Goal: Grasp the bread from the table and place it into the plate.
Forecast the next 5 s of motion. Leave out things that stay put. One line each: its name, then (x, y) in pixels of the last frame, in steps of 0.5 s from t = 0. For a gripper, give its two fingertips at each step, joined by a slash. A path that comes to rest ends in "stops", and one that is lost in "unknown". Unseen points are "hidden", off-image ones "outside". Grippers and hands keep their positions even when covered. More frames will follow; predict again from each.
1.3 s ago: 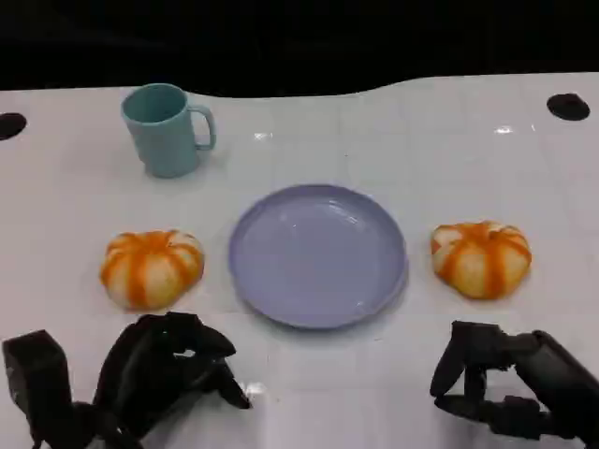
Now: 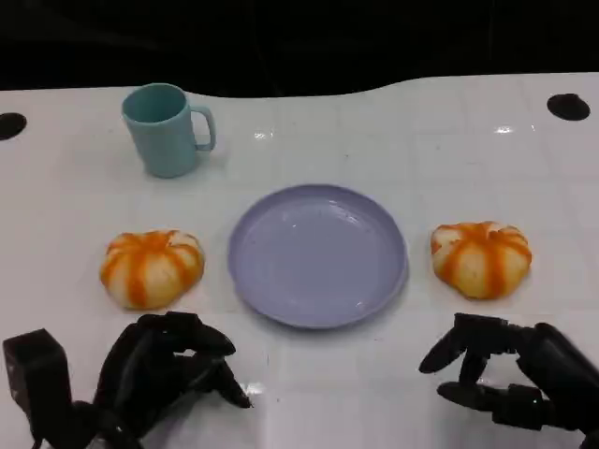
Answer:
orange-striped bread roll: (481, 259) (481, 259) (481, 259) (481, 259) (481, 259) (476, 252) (475, 255) (470, 237) (424, 241) (379, 245) (333, 250)
right gripper: (437, 389)/(419, 370) (470, 355)/(433, 296) (503, 338)/(457, 263) (500, 303)/(452, 220) (493, 300)/(446, 221) (479, 298)/(438, 223) (469, 292)/(437, 243) (464, 279)/(438, 231) (426, 284)/(392, 234) (387, 289)/(346, 238) (348, 294)/(300, 241)

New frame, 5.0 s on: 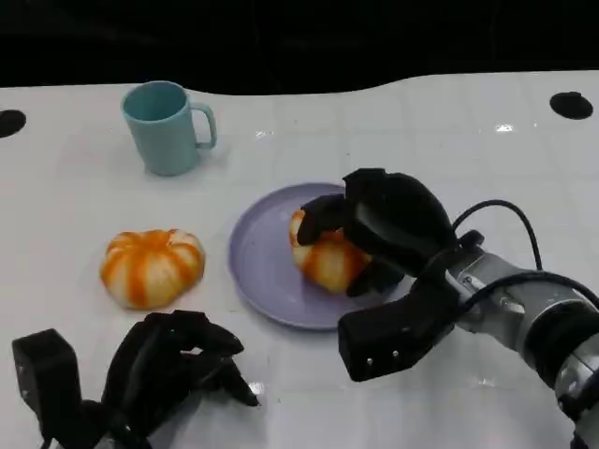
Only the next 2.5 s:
orange-striped bread roll: (333, 250) (326, 257) (320, 262) stops
right gripper: (348, 294)/(300, 241) (340, 286)/(295, 220) (338, 283)/(295, 206) (365, 303)/(324, 231) (395, 336)/(366, 298) (425, 369)/(409, 365)

